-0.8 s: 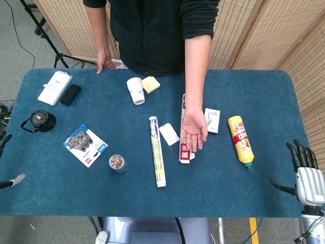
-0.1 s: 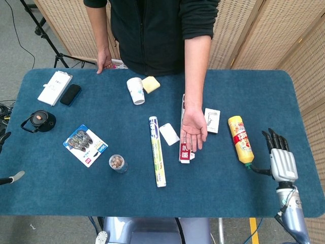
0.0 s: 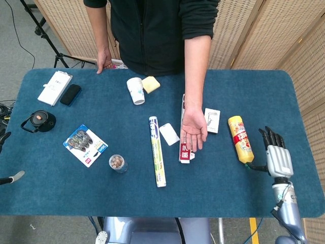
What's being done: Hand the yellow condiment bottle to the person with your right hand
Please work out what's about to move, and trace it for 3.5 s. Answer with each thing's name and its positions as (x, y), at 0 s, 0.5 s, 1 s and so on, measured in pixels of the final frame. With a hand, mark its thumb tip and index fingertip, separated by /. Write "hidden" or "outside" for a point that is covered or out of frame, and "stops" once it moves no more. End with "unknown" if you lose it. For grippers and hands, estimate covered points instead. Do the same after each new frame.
yellow condiment bottle: (241, 141) (241, 141) (242, 140) (251, 136) (283, 131) (290, 120) (242, 122) (200, 132)
right robot hand: (247, 163)/(259, 129) (231, 158)/(243, 127) (236, 156)/(247, 131) (247, 152)/(258, 129) (277, 147)/(292, 125) (281, 136)/(298, 113) (243, 138)/(248, 112) (211, 146)/(206, 121)

